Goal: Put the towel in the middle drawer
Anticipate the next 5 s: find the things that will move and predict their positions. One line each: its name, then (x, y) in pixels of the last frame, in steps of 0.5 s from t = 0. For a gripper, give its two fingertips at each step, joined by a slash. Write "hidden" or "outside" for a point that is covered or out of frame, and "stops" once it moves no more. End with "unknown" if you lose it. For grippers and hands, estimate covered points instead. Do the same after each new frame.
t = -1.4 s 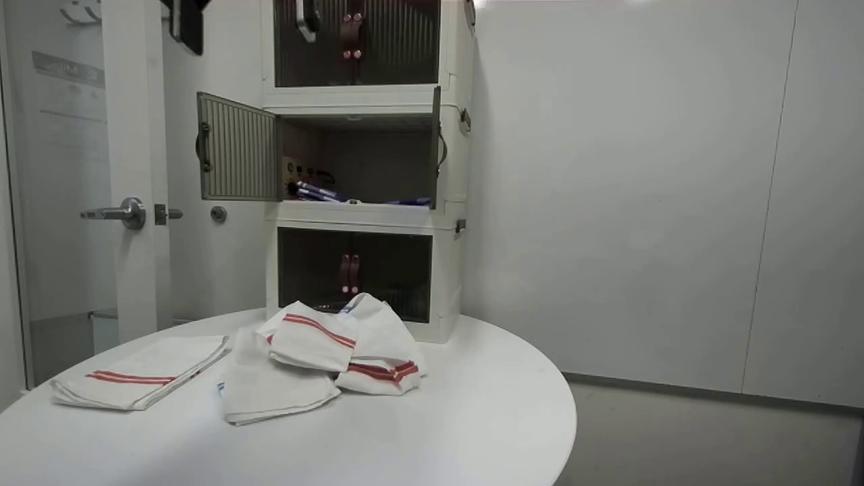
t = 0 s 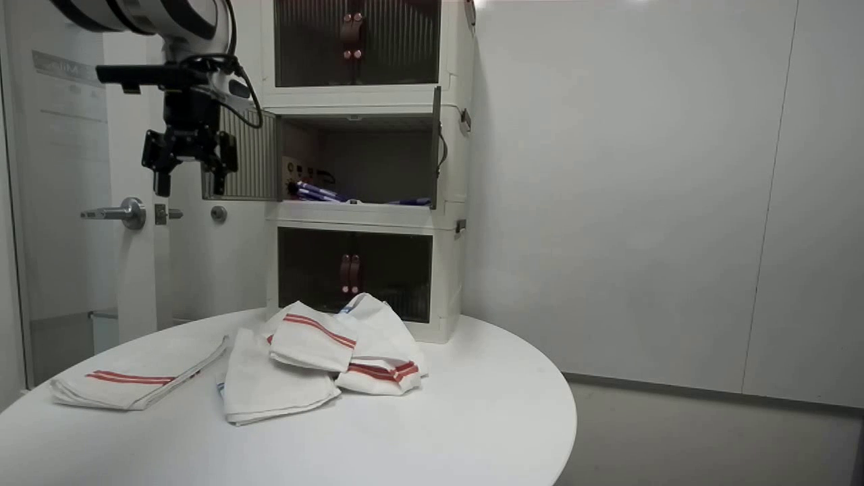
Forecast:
gripper: (216, 200)/(168, 199) (214, 237)/(166, 235) (204, 266)/(156, 263) (200, 269)/(152, 266) (160, 321)/(110, 319) (155, 356)/(112, 355) (161, 374)/(122, 372) (151, 375)/(132, 374) (144, 372)/(139, 372) (130, 371)/(126, 370) (126, 352)/(121, 351)

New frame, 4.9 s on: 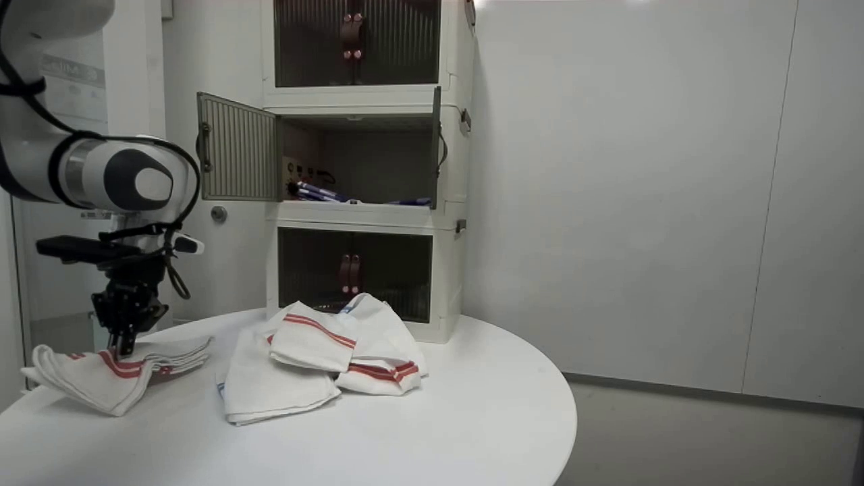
white towel with red stripes: (119, 374) (158, 333) (198, 289) (239, 234) (270, 187) (295, 162) (302, 156) (300, 163) (304, 175) (319, 178) (334, 182)
gripper: (124, 358)/(119, 357) (149, 327)/(145, 326) (203, 272)/(200, 271) (239, 220)/(236, 220) (271, 173)/(268, 173) (296, 150)/(294, 150) (300, 143)/(298, 143) (298, 149)/(296, 148) (304, 164)/(301, 163) (318, 167)/(315, 167) (335, 174)/(333, 174)

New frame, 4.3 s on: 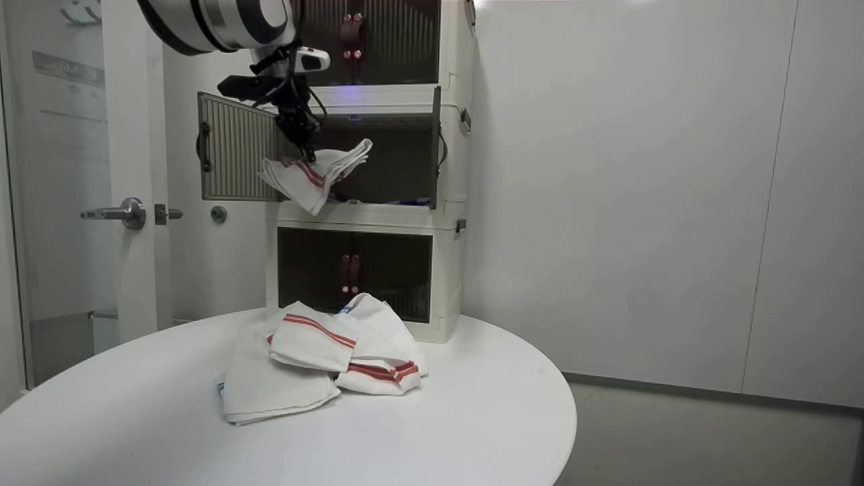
white towel with red stripes: (312, 175) (327, 180) (339, 184) (340, 198) (340, 210) stops
gripper: (312, 164)/(310, 164) (327, 173)/(324, 172) (341, 174)/(339, 173) (343, 174)/(340, 174) (343, 182)/(333, 180) (347, 180)/(325, 176) (346, 177)/(323, 175) (341, 190)/(316, 190) (344, 209)/(311, 214) (338, 199)/(302, 210) (325, 201)/(287, 211)

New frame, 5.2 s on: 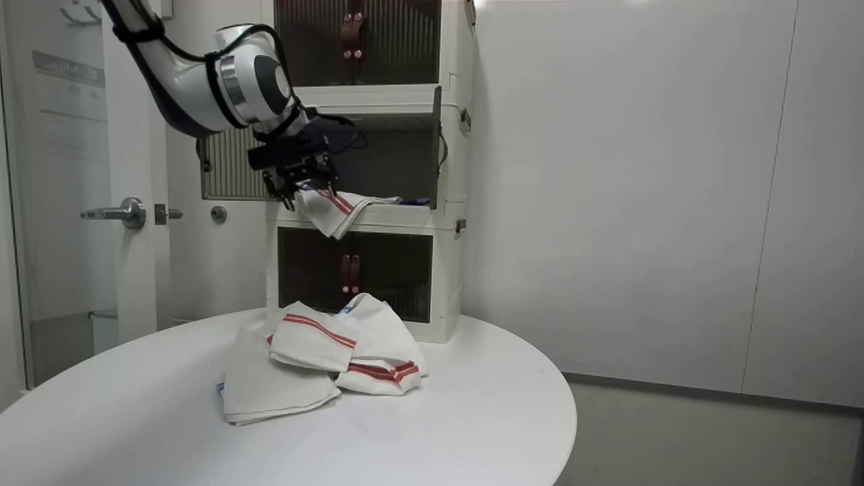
gripper: (332, 199)/(295, 210) (338, 202)/(303, 213) (334, 208)/(311, 215) (328, 210)/(325, 211) (336, 200)/(334, 200) (321, 204)/(301, 208) (325, 205)/(288, 215) (338, 192)/(305, 206) (326, 204)/(293, 220) (330, 207)/(311, 217) (321, 215)/(320, 216)

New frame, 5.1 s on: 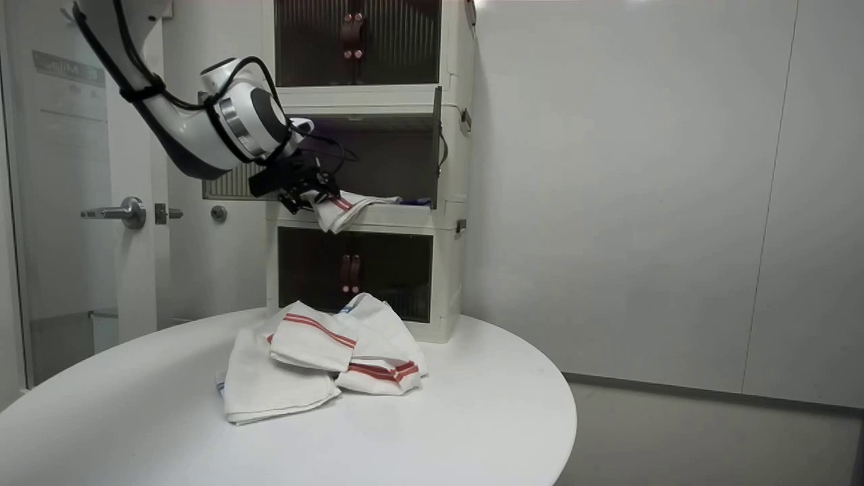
white towel with red stripes: (343, 208) (358, 195) (355, 196) (351, 198) (350, 199) (351, 201) (353, 203) (355, 205) (356, 204) (358, 197) (359, 189)
gripper: (322, 214)/(321, 214) (340, 190)/(338, 191) (346, 172)/(344, 172) (344, 158)/(342, 158) (339, 171)/(325, 172) (352, 184)/(322, 190) (357, 190)/(324, 202) (356, 190)/(323, 206) (349, 198)/(330, 207) (337, 196)/(335, 196) (355, 162)/(353, 162)

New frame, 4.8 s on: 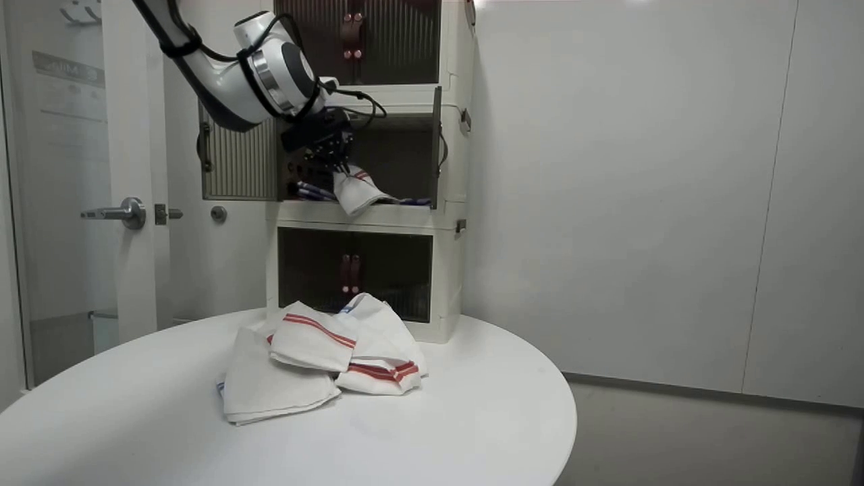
gripper: (346, 175)/(345, 176) (355, 159)/(354, 159) (347, 161)/(346, 161) (340, 183)/(335, 184) (348, 179)/(330, 181) (348, 172)/(322, 174) (371, 163)/(343, 171) (360, 160)/(327, 168) (341, 152)/(302, 157) (312, 143)/(277, 142) (290, 139)/(253, 137)

